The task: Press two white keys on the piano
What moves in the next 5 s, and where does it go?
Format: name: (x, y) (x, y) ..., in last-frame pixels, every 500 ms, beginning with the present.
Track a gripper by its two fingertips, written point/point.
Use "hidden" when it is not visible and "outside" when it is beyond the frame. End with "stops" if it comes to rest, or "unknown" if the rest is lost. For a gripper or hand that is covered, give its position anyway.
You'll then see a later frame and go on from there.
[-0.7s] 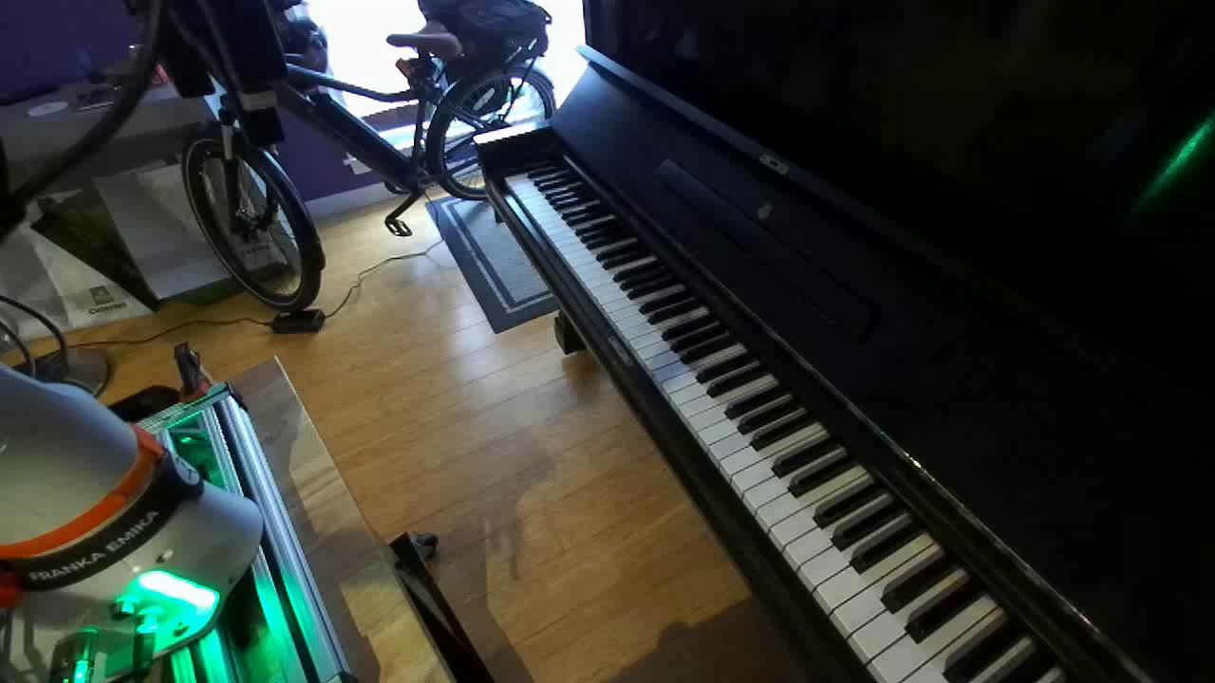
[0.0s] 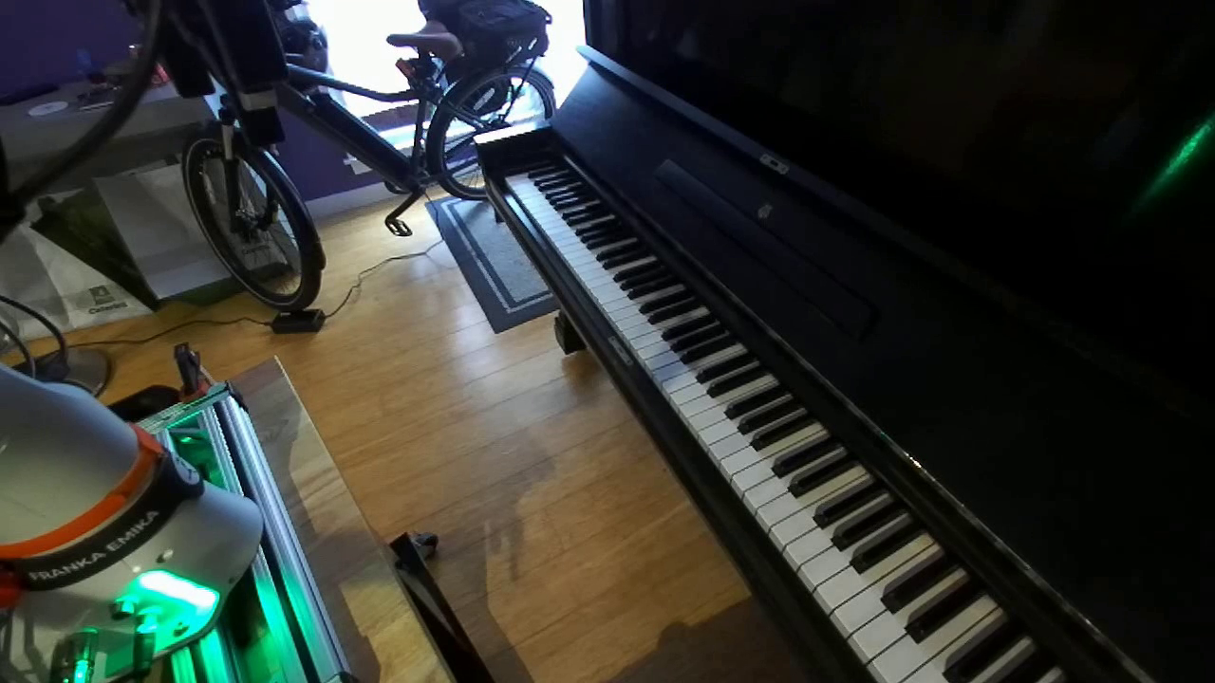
gripper: (274, 146)/(209, 102) (368, 129)/(309, 101) (484, 190)/(443, 162) (552, 244)/(525, 208) (602, 283)/(578, 247) (609, 281)/(585, 245) (621, 292)/(603, 266) (640, 322)/(627, 301) (652, 340)/(640, 320) (655, 350)/(643, 331) (659, 357)/(648, 339)

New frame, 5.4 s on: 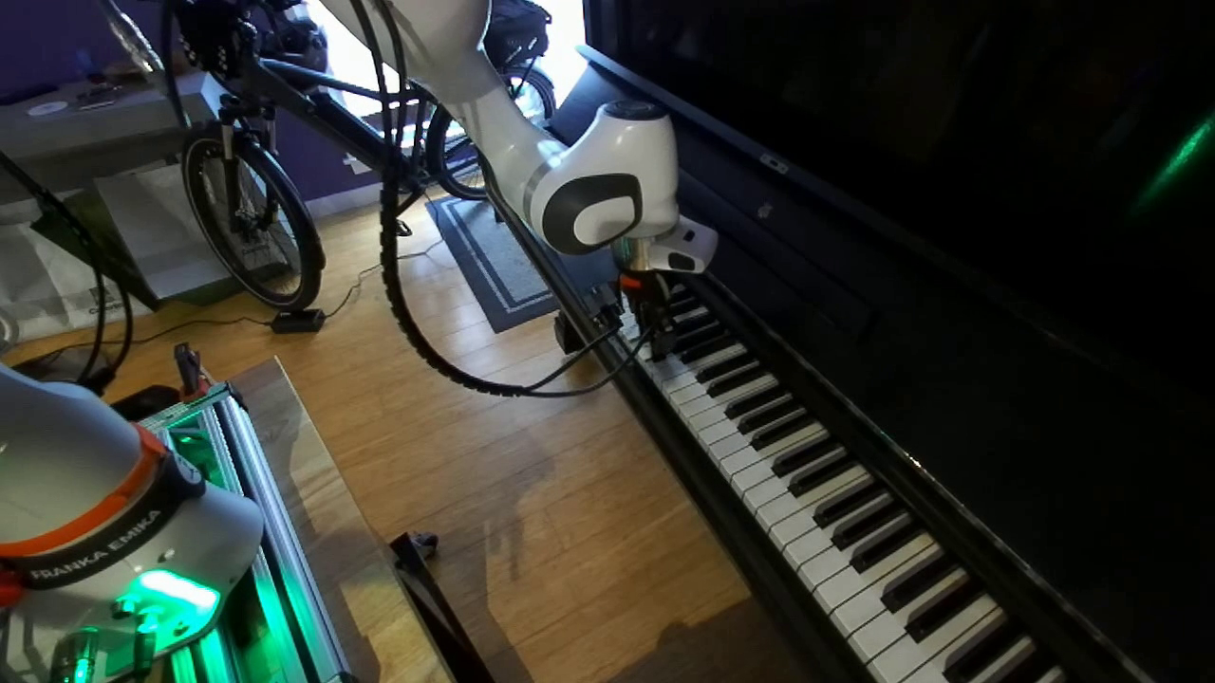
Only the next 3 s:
gripper: (660, 359)/(648, 341) (662, 358)/(651, 341) (663, 360)/(652, 343) (670, 350)/(660, 334) (657, 352)/(647, 337) (661, 357)/(650, 340) (661, 351)/(640, 318)

